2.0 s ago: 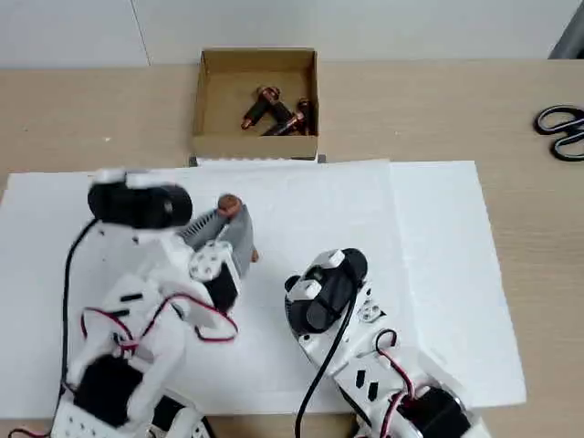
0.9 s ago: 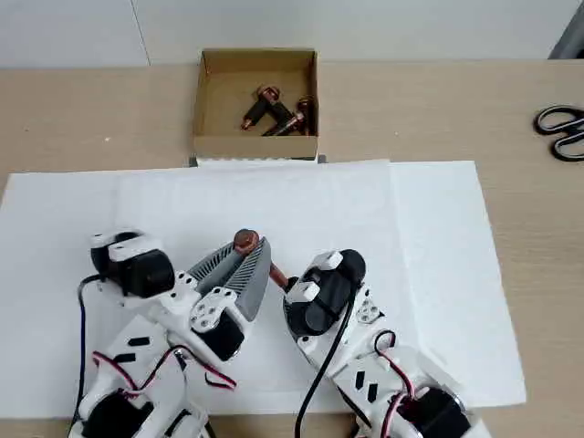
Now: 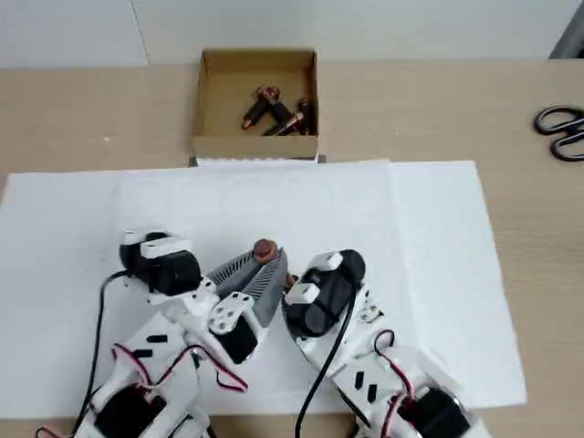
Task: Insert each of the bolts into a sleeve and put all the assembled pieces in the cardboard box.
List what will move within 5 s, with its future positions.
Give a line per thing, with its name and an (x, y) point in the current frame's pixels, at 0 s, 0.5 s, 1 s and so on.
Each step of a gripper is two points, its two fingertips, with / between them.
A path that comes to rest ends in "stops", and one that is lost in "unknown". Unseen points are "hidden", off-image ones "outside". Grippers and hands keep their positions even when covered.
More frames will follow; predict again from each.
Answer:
copper bolt: (279, 268) (286, 281) (292, 289) (297, 296) (298, 294) (306, 288) (319, 281) (358, 261) (362, 262) hidden hidden
left gripper: (260, 251)/(282, 249) (271, 275)/(288, 276) (274, 278)/(291, 283) (276, 280)/(294, 291) (268, 275)/(289, 290) (228, 253)/(248, 259) (184, 243)/(196, 245) (175, 239)/(187, 239) (164, 237)/(176, 237) stops
right gripper: (286, 297)/(306, 284) (285, 294)/(304, 281) (287, 299)/(306, 286) (289, 303)/(308, 290) (291, 302)/(310, 289) (297, 295)/(316, 282) (309, 285)/(329, 274) (344, 256)/(368, 250) (349, 249)/(372, 244) (348, 215)/(370, 209) (347, 180)/(369, 173)

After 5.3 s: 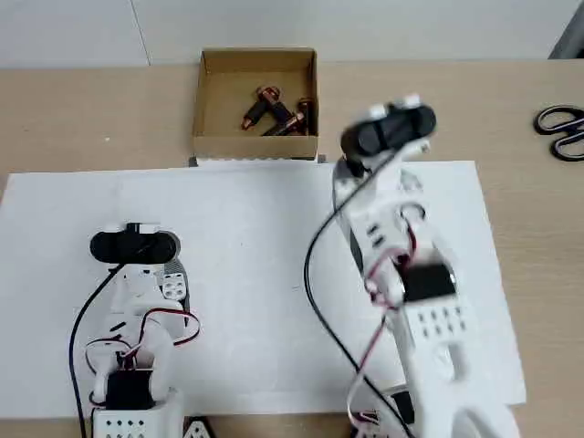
right gripper: (346, 159)/(368, 152) (310, 119)/(330, 113) (281, 87)/(299, 82) (278, 86)/(298, 80) (276, 83)/(312, 66) (275, 71)/(320, 49) (304, 67)/(345, 52) (353, 72)/(386, 65) (408, 84)/(433, 83) (421, 136)/(442, 136) (414, 175)/(433, 175)

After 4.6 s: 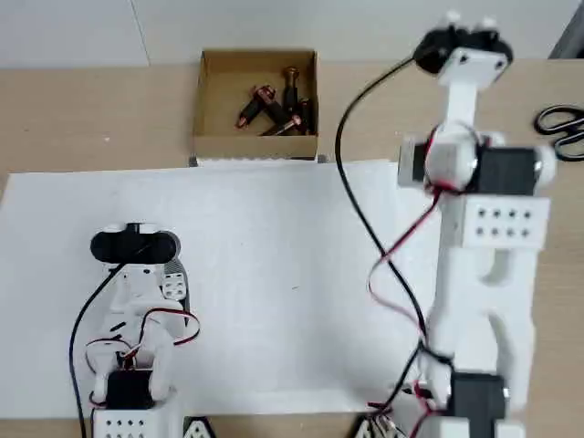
right gripper: (422, 149)/(442, 149) (412, 182)/(431, 181) (402, 215)/(420, 214) (394, 244)/(410, 242) (391, 252)/(404, 250) stops

